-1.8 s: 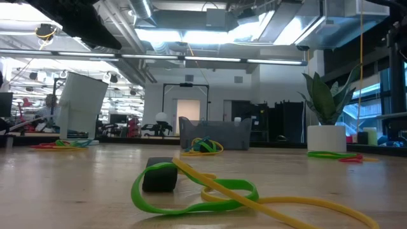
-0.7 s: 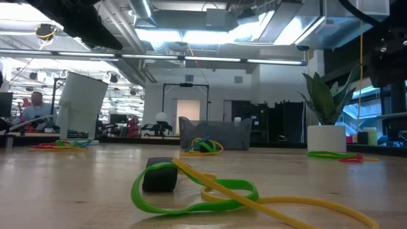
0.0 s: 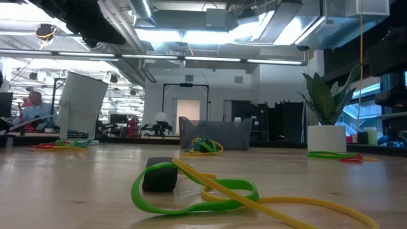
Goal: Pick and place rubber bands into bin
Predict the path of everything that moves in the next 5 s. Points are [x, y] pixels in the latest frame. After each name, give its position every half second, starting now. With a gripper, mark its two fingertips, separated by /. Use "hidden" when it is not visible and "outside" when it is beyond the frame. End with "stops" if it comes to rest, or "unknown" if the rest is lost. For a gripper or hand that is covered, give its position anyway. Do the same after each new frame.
robot's left gripper: [125, 42]/[125, 42] [125, 42]/[125, 42] [125, 42]/[125, 42] [125, 42]/[125, 42] [126, 36]/[126, 36] [129, 33]/[129, 33] stops
robot's right gripper: outside outside outside outside [390, 10]/[390, 10] [240, 38]/[240, 38] [222, 57]/[222, 57] [229, 106]/[229, 106] [229, 131]/[229, 131] [230, 144]/[230, 144] [229, 144]/[230, 144]

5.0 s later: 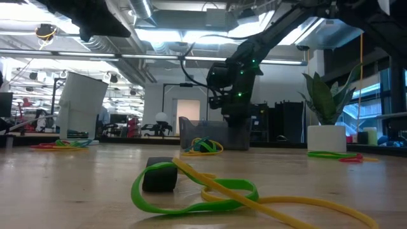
robot's left gripper: [130, 35]/[130, 35] [130, 34]/[130, 34] [130, 33]/[130, 33] [114, 25]/[114, 25] [113, 14]/[113, 13] [123, 38]/[124, 37] [127, 80]/[134, 75] [108, 114]/[116, 113] [78, 124]/[88, 126] [64, 137]/[74, 141] [75, 140]/[77, 141]
robot's right gripper: [229, 144]/[230, 144] [229, 129]/[231, 129] [242, 99]/[245, 101] [262, 55]/[262, 56] [315, 74]/[315, 75] [312, 94]/[312, 95] [309, 91]/[308, 92] stops

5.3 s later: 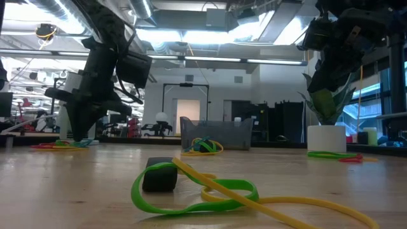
green rubber band: [62, 144] [62, 144] [62, 144] [62, 144] [62, 144] [63, 143] [66, 142] [69, 142] [69, 142] [68, 142] [71, 141]
robot's left gripper: [75, 140]/[75, 141] [75, 140]/[75, 140] [76, 140]/[76, 140] [73, 139]/[81, 141] [74, 139]/[80, 141] [73, 139]/[79, 141] [61, 146]/[65, 147] [75, 143]/[77, 144] stops

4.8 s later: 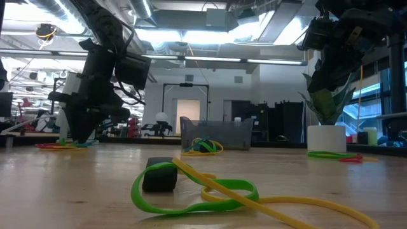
green rubber band: [68, 142] [76, 139] [103, 120] [172, 71] [212, 78] [205, 132] [203, 142] hidden hidden hidden hidden
robot's left gripper: [76, 143]/[79, 144] [77, 143]/[77, 143] [112, 109]/[112, 109] [174, 59]/[175, 59] [212, 69]/[213, 69] [206, 128]/[206, 128] [203, 140]/[203, 141] [204, 127]/[206, 128] [198, 85]/[201, 84] [170, 57]/[170, 57] [157, 12]/[157, 12]
robot's right gripper: [309, 91]/[308, 92] [309, 91]/[308, 92] [309, 91]/[308, 92] [308, 91]/[308, 92] [299, 91]/[299, 92] [297, 92]/[297, 93] [297, 92]/[297, 93] [297, 92]/[297, 93] [297, 92]/[297, 92] [297, 92]/[297, 93] [303, 88]/[303, 89]

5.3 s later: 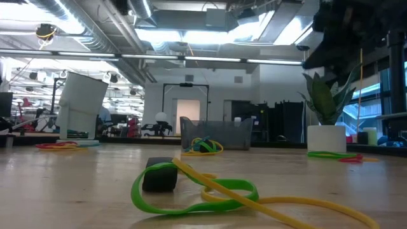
robot's left gripper: [122, 15]/[122, 15] [47, 46]/[47, 46] outside outside outside outside outside outside outside outside [99, 10]/[99, 10]
robot's right gripper: [303, 66]/[303, 66] [285, 40]/[285, 40] [299, 44]/[299, 44] [320, 40]/[320, 40] [323, 39]/[323, 39] [323, 39]/[323, 39] [323, 39]/[323, 39] [322, 38]/[322, 38] [320, 36]/[320, 36] [307, 37]/[307, 37] [289, 51]/[289, 51]

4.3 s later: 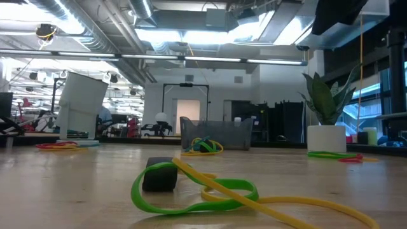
red rubber band: hidden hidden hidden [191, 51] [212, 92] [219, 120] [219, 134] [221, 143] stops
robot's left gripper: outside [59, 4]/[59, 4] [147, 2]/[147, 2] [193, 20]/[193, 19] [217, 69]/[217, 69] [215, 118]/[215, 118] [210, 129]/[212, 129] [209, 128]/[212, 129] [209, 106]/[212, 106] [217, 74]/[217, 74] [171, 57]/[171, 57]
robot's right gripper: [314, 36]/[314, 36] [303, 47]/[303, 47] [281, 48]/[281, 48] [294, 59]/[294, 59] [292, 68]/[292, 68] [293, 77]/[293, 77] [296, 80]/[296, 80] [299, 83]/[299, 83] [298, 85]/[298, 85] [293, 82]/[293, 82] [285, 65]/[285, 65]

